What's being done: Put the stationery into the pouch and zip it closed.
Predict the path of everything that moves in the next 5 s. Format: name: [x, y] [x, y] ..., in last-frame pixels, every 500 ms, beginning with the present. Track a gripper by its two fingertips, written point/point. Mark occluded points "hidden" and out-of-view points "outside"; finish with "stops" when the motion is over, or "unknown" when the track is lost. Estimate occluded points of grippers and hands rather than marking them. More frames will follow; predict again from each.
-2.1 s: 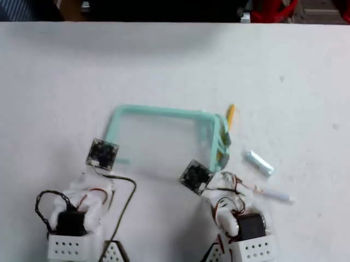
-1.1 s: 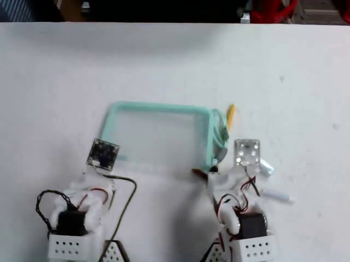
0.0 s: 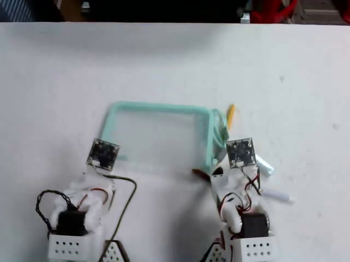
left gripper: [100, 178]/[105, 180] [100, 178]/[105, 180] [100, 178]/[105, 180] [100, 178]/[105, 180] [100, 178]/[105, 180] [100, 178]/[105, 180] [99, 178]/[105, 179] [96, 177]/[103, 179] [90, 176]/[102, 179] [89, 175]/[128, 183] [89, 175]/[128, 183]
right gripper: [220, 165]/[226, 164] [220, 165]/[226, 164] [220, 165]/[226, 164] [220, 165]/[226, 164] [220, 165]/[226, 164] [220, 166]/[226, 165] [221, 173]/[227, 172] stops

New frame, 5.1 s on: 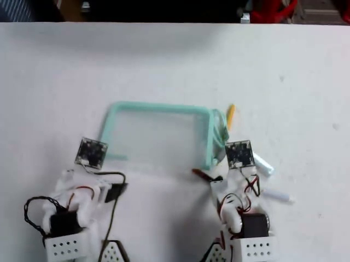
left gripper: [89, 175]/[128, 183] [89, 175]/[128, 183] [91, 177]/[126, 195] [70, 139]/[116, 158] [86, 116]/[142, 145] [106, 121]/[160, 156] [123, 128]/[174, 144] [120, 130]/[160, 141] [117, 129]/[155, 137] [114, 127]/[150, 133] [112, 126]/[145, 129]
right gripper: [221, 174]/[227, 172] [221, 174]/[227, 172] [221, 174]/[227, 172] [221, 160]/[227, 160] [221, 160]/[227, 160] [221, 160]/[227, 160] [220, 166]/[227, 165] [230, 154]/[266, 146] [224, 155]/[250, 144] [218, 156]/[234, 141] [212, 157]/[219, 139]

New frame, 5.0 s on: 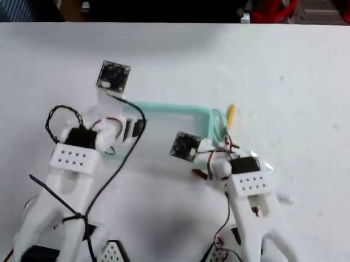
translucent pouch with teal trim: [156, 140] [154, 138] [151, 135] [145, 129] [136, 122] [141, 124] [145, 125] [150, 126] [153, 130] [158, 132] [165, 130]
left gripper: [112, 126]/[145, 129] [112, 126]/[146, 130] [114, 127]/[151, 133] [115, 128]/[166, 146] [119, 121]/[166, 153] [125, 125]/[161, 159] [132, 128]/[159, 154] [137, 124]/[144, 127] [130, 128]/[148, 141] [129, 128]/[148, 154] [138, 128]/[151, 145]
right gripper: [212, 157]/[219, 139] [209, 154]/[213, 143] [204, 146]/[207, 140] [194, 124]/[197, 119] [181, 125]/[184, 119] [181, 128]/[183, 121] [170, 129]/[173, 121] [156, 128]/[161, 116] [161, 131]/[166, 117] [164, 135]/[166, 120] [165, 133]/[168, 122]

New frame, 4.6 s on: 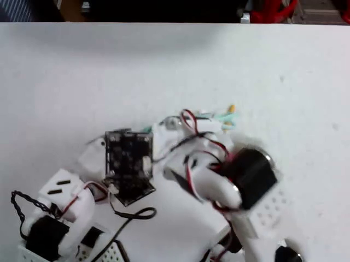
translucent pouch with teal trim: [160, 133] [166, 129] [168, 126] [156, 124] [149, 122] [145, 121] [146, 118] [148, 114] [151, 105] [154, 104] [158, 105]
left gripper: [131, 129]/[148, 153] [140, 128]/[151, 143] [144, 126]/[153, 134] [132, 121]/[146, 124] [123, 118]/[138, 119] [120, 116]/[135, 117] [120, 116]/[137, 118] [124, 117]/[144, 122] [129, 121]/[156, 132] [123, 118]/[152, 128] [104, 103]/[141, 111]
right gripper: [165, 136]/[166, 121] [165, 133]/[168, 122] [162, 126]/[166, 119] [150, 111]/[155, 105] [146, 91]/[151, 86] [147, 73]/[152, 69] [157, 60]/[162, 56] [170, 56]/[176, 53] [169, 59]/[174, 56] [160, 68]/[165, 64] [164, 67]/[170, 63]

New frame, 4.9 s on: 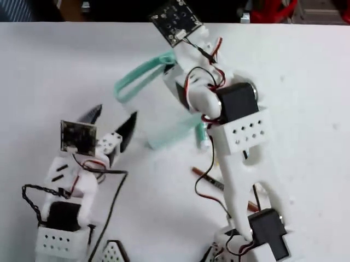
translucent pouch with teal trim: [159, 105] [157, 105] [150, 103] [142, 105] [140, 108] [140, 109] [139, 109] [139, 109] [140, 108] [142, 106] [144, 104]
yellow pen: [225, 135] hidden hidden hidden hidden [225, 135] [225, 135] [225, 135] [230, 135] [232, 134] [234, 133]
left gripper: [102, 104]/[137, 111] [115, 99]/[154, 110] [126, 103]/[149, 110] [126, 113]/[138, 115] [124, 118]/[135, 120] [124, 118]/[135, 119] [124, 120]/[134, 122] [124, 120]/[135, 121] [124, 120]/[135, 121] [123, 120]/[140, 122] [121, 119]/[145, 123]
right gripper: [165, 67]/[170, 62] [163, 69]/[169, 64] [162, 70]/[167, 65] [159, 73]/[167, 66] [173, 73]/[190, 65] [211, 83]/[236, 77] [228, 104]/[249, 104] [220, 113]/[240, 113] [232, 118]/[241, 120] [233, 115]/[242, 116] [234, 111]/[244, 112]

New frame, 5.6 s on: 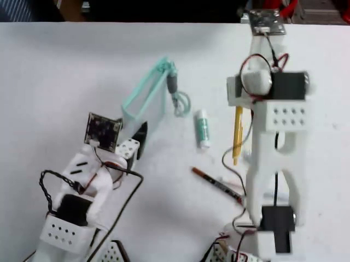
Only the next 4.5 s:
yellow pen: [238, 125] [228, 93] [211, 71] [184, 64] [146, 53] [131, 61] hidden hidden hidden hidden
right gripper: [235, 97]/[244, 97] [224, 67]/[236, 66] [206, 47]/[219, 46] [176, 40]/[189, 38] [132, 27]/[145, 26] [117, 39]/[128, 37] [128, 66]/[150, 54] [165, 98]/[191, 82] [216, 136]/[236, 121] [246, 158]/[262, 144]

